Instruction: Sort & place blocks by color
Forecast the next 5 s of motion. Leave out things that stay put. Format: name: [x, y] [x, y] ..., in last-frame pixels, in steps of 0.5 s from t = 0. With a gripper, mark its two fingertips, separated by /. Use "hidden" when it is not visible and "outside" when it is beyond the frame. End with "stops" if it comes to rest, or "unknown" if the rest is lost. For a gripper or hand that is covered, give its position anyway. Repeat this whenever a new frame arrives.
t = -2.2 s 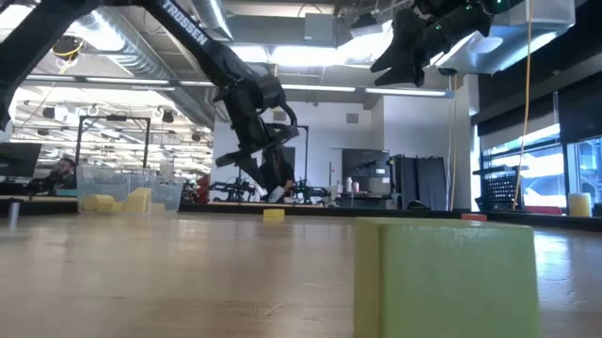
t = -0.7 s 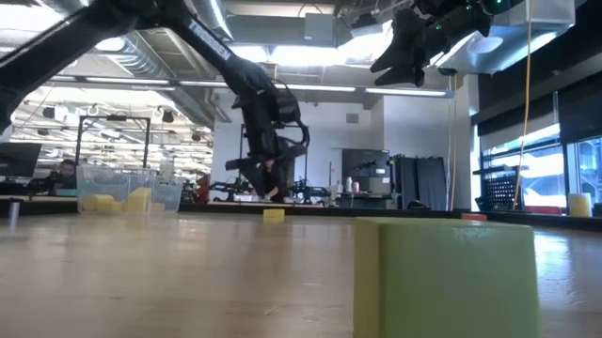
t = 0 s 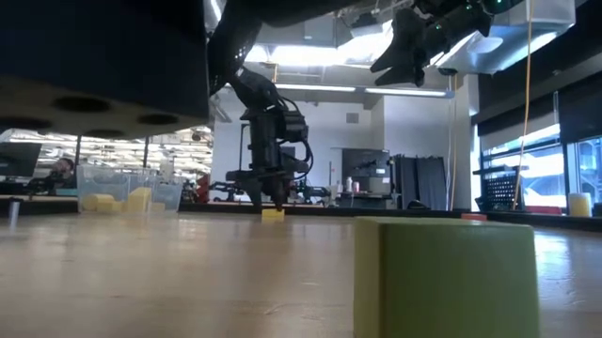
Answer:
robot's left gripper: [261, 213]/[279, 211] [267, 213]/[280, 211] [271, 211]/[274, 210] [273, 197]/[273, 197] [283, 183]/[284, 183] [286, 183]/[288, 182] [272, 191]/[286, 190] [271, 206]/[285, 205] [269, 215]/[284, 212] [276, 216]/[290, 213] [280, 215]/[288, 213]

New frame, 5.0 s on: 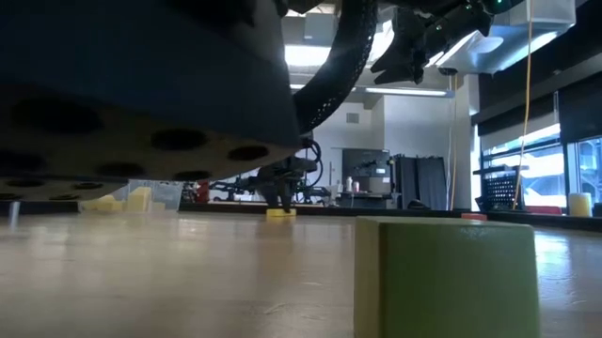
flat yellow block: [281, 214] [277, 203] [271, 190] [254, 162] [237, 135] [194, 146] [151, 156] [126, 164] [129, 166] [127, 167] [116, 206]
robot's left gripper: [280, 215]/[288, 213] [277, 214]/[284, 212] [268, 192]/[274, 191] [245, 167]/[250, 166] [237, 137]/[243, 137] [181, 140]/[188, 141] [128, 157]/[135, 162] [119, 161]/[126, 165] [121, 163]/[128, 167] [120, 163]/[127, 168] [132, 157]/[142, 162]

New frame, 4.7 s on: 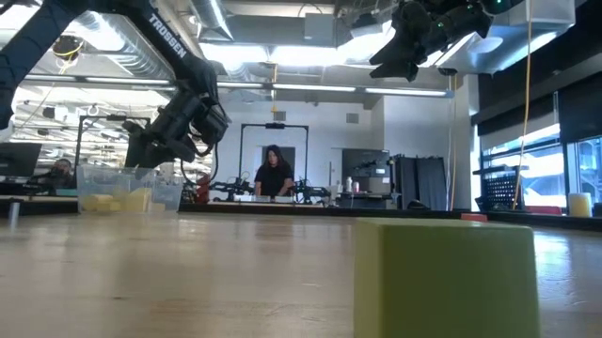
robot's left gripper: [119, 167]/[128, 172] [154, 142]/[164, 145] [210, 99]/[210, 90] [222, 60]/[215, 41] [226, 36]/[218, 14] outside [243, 6]/outside [238, 50]/[222, 18] [276, 22]/outside [330, 55]/outside [327, 97]/[325, 23]
robot's right gripper: [369, 63]/[370, 76] [369, 63]/[370, 76] [367, 52]/[366, 69] [366, 17]/[355, 38] outside/[373, 7] outside outside/[453, 14] outside/[460, 6] outside outside outside

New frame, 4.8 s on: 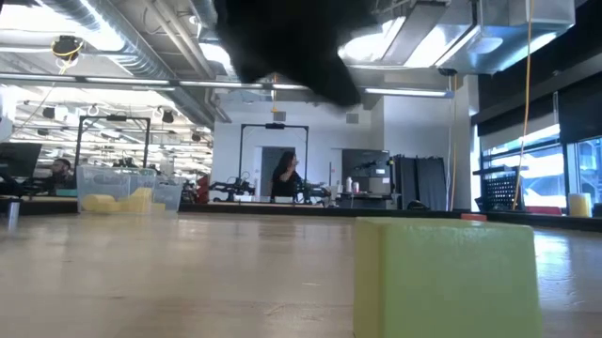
robot's left gripper: [341, 88]/[344, 21] [338, 157]/[347, 112] [369, 155]/[400, 116] [419, 200]/[480, 176] [408, 206]/[458, 191] [433, 151]/[500, 105] [408, 127]/[481, 51] [421, 127]/[517, 25] [459, 118]/outside [396, 122]/[465, 39] [353, 151]/[437, 21]

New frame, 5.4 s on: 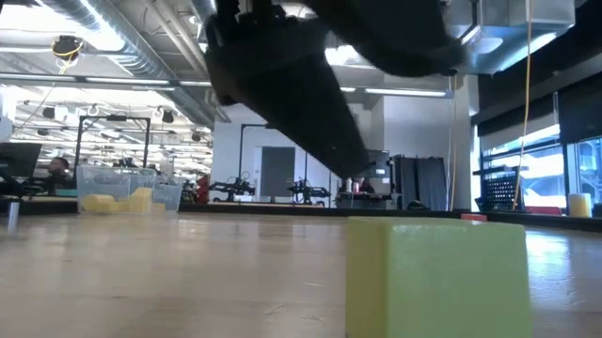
light green cube: [437, 288] [445, 290] [438, 268] [370, 155] [303, 41] hidden hidden hidden hidden hidden hidden
robot's left gripper: [342, 171]/[396, 82] [403, 330]/outside outside [414, 331]/outside [321, 76]/[337, 35] outside outside outside outside outside outside

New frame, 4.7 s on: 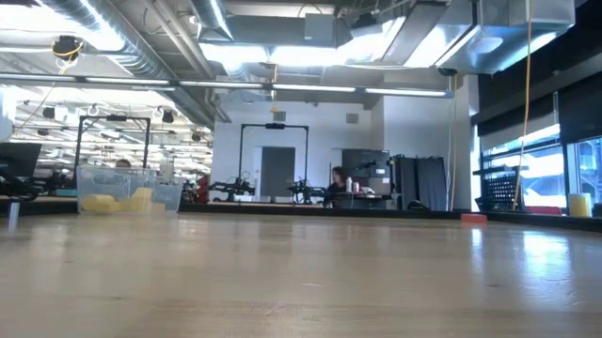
robot's left gripper: outside outside outside [66, 67]/[84, 59] [196, 84]/[211, 79] [248, 88]/[255, 81] [258, 92]/[266, 85] stops
robot's right gripper: outside outside outside outside [415, 75]/[435, 85] [433, 154]/[457, 155] [454, 187]/[478, 184] [456, 205]/[479, 204] [445, 197]/[468, 196] [436, 164]/[448, 164] [459, 172]/[459, 172]

